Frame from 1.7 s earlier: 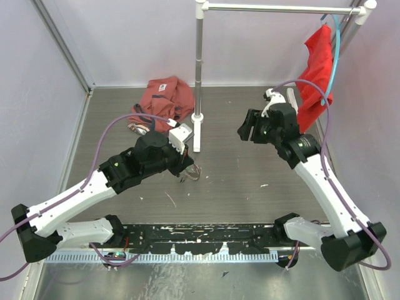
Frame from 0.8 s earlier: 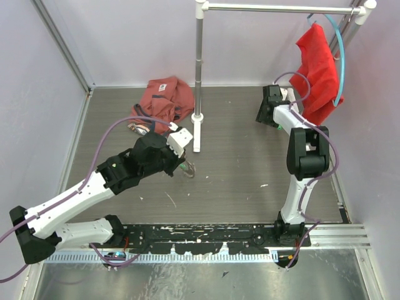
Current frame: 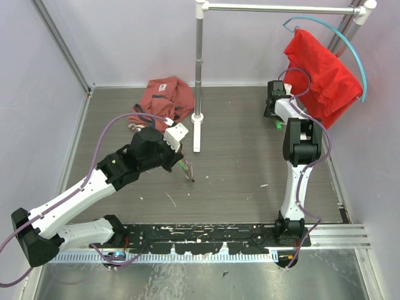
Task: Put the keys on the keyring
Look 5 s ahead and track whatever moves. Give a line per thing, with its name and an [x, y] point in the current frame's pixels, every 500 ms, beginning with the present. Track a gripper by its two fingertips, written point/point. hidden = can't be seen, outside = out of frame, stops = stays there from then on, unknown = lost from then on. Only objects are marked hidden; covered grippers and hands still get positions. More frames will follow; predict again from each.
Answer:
key with green tag: [278, 124] [278, 124] [279, 124] [283, 124] [283, 126] [282, 126] [268, 131] [254, 136] [237, 154] [232, 158] [233, 158]
robot's right gripper: [272, 118]/[281, 120] [273, 119]/[279, 120] [277, 120]/[280, 121] [277, 121]/[278, 121] [281, 123]/[290, 126] [282, 122]/[290, 126] [284, 123]/[288, 125] [259, 132]/[263, 133] [231, 160]/[241, 159] [228, 150]/[235, 149] [225, 155]/[232, 152]

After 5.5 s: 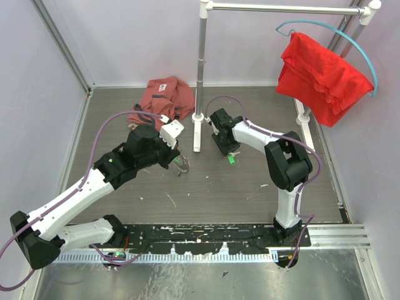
metal keyring with keys: [182, 164] [181, 164] [182, 164] [182, 165] [182, 163] [182, 162] [187, 164] [196, 166] [193, 159] [195, 160] [198, 163]
key with green tag: [233, 158] [233, 158] [233, 158] [233, 157] [223, 155] [212, 153] [210, 159] [212, 164] [212, 165] [208, 161] [205, 157]
robot's left gripper: [179, 151]/[179, 151] [179, 151]/[179, 151] [179, 152]/[179, 152] [179, 152]/[179, 152] [181, 151]/[181, 151] [180, 148]/[180, 148] [182, 151]/[182, 151] [197, 154]/[197, 154] [194, 146]/[194, 146] [194, 143]/[194, 143] [196, 145]/[196, 145]
robot's right gripper: [227, 155]/[232, 152] [227, 156]/[231, 154] [228, 155]/[229, 154] [228, 152]/[228, 152] [222, 141]/[222, 141] [213, 146]/[213, 146] [212, 155]/[212, 155] [213, 161]/[213, 161] [213, 158]/[213, 158] [208, 149]/[208, 149] [204, 149]/[204, 149]

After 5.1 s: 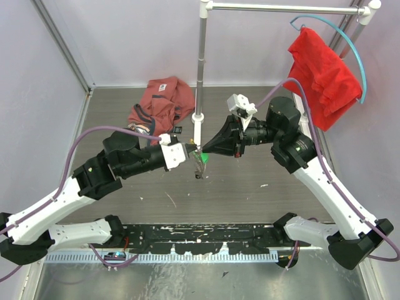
metal keyring with keys: [199, 164] [199, 161] [197, 159] [197, 161] [198, 160] [197, 160] [197, 161] [202, 168] [206, 173] [207, 174] [209, 175]
key with green tag: [204, 156] [204, 154] [203, 153] [202, 153] [203, 153] [201, 152] [197, 155] [199, 162] [203, 168] [204, 169] [205, 170]
robot's left gripper: [197, 146]/[197, 146] [198, 147]/[198, 147] [198, 147]/[198, 147] [197, 147]/[197, 147] [197, 146]/[197, 146] [197, 146]/[197, 146] [197, 148]/[197, 148] [199, 153]/[199, 153] [207, 158]/[207, 158] [209, 160]/[209, 160] [211, 160]/[211, 160]
robot's right gripper: [203, 149]/[203, 149] [202, 146]/[202, 146] [202, 145]/[202, 145] [204, 144]/[204, 144] [204, 144]/[204, 144] [204, 143]/[204, 143] [204, 145]/[204, 144] [210, 151]/[211, 144] [214, 161]/[213, 153] [214, 162]/[213, 155] [212, 161]/[212, 158]

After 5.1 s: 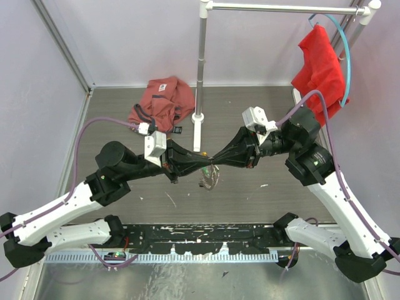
metal keyring with keys: [209, 176] [214, 174] [215, 172] [211, 179] [208, 188] [208, 188] [206, 185] [202, 183] [202, 180] stops
key with green tag: [206, 170] [213, 167] [218, 168] [215, 177] [213, 182] [212, 183] [209, 181] [202, 179] [199, 177] [201, 175] [202, 174]
robot's left gripper: [211, 160]/[211, 160] [208, 157]/[209, 164] [199, 155]/[202, 164] [200, 159]/[203, 171] [207, 165]/[209, 177] [208, 173]/[208, 173] [204, 171]/[204, 171] [201, 170]/[201, 170] [199, 167]/[199, 167] [194, 167]/[194, 167] [202, 164]/[202, 164]
robot's right gripper: [212, 160]/[212, 159] [215, 159]/[215, 159] [219, 159]/[219, 159] [211, 172]/[211, 172] [211, 175]/[211, 175] [210, 175]/[210, 175] [207, 173]/[208, 164] [210, 163]/[215, 155] [211, 160]/[216, 154] [218, 148]/[220, 144] [212, 163]/[212, 157]

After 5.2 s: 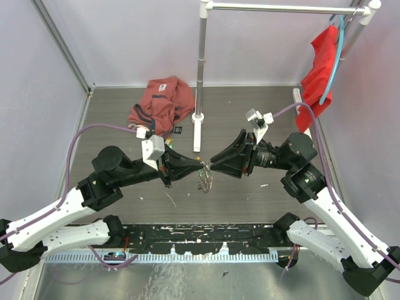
metal keyring with keys: [205, 178] [205, 179] [206, 179] [205, 179] [206, 179] [208, 182] [210, 187] [211, 186] [212, 187] [212, 183] [215, 179]
key with green tag: [202, 173] [205, 173] [208, 174] [210, 174] [206, 175] [205, 177] [208, 181] [209, 182] [211, 182] [215, 178] [218, 173]
robot's left gripper: [203, 164]/[203, 164] [204, 165]/[204, 165] [204, 165]/[204, 165] [204, 165]/[204, 165] [204, 165]/[204, 165] [205, 166]/[205, 166] [209, 172]/[209, 172] [210, 173]/[210, 173] [211, 173]/[211, 173] [211, 171]/[211, 172] [202, 161]/[204, 174]
robot's right gripper: [211, 166]/[211, 159] [207, 168]/[207, 163] [208, 166]/[208, 165] [210, 165]/[210, 165] [208, 165]/[208, 163] [214, 165]/[215, 155] [216, 172]/[215, 162] [214, 173]/[214, 165] [214, 172]/[213, 168] [213, 171]/[213, 171] [220, 162]/[220, 162]

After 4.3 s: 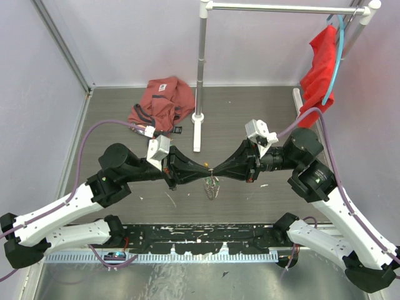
key with green tag: [214, 181] [217, 173] [218, 177] [215, 184] [214, 186] [214, 185] stops
robot's left gripper: [211, 172]/[211, 172] [205, 164]/[206, 175] [200, 161]/[203, 175] [207, 167]/[208, 177] [210, 172]/[211, 180] [211, 175]/[212, 179] [211, 174]/[212, 178] [212, 175]/[212, 177] [211, 176]/[211, 178] [211, 176]/[211, 176] [209, 172]/[209, 172]
robot's right gripper: [213, 171]/[213, 171] [218, 164]/[218, 164] [216, 171]/[216, 171] [214, 176]/[214, 176] [214, 178]/[214, 178] [213, 178]/[213, 178] [212, 178]/[212, 178] [212, 178]/[212, 178] [213, 177]/[213, 177] [212, 178]/[213, 177] [221, 170]/[225, 161]

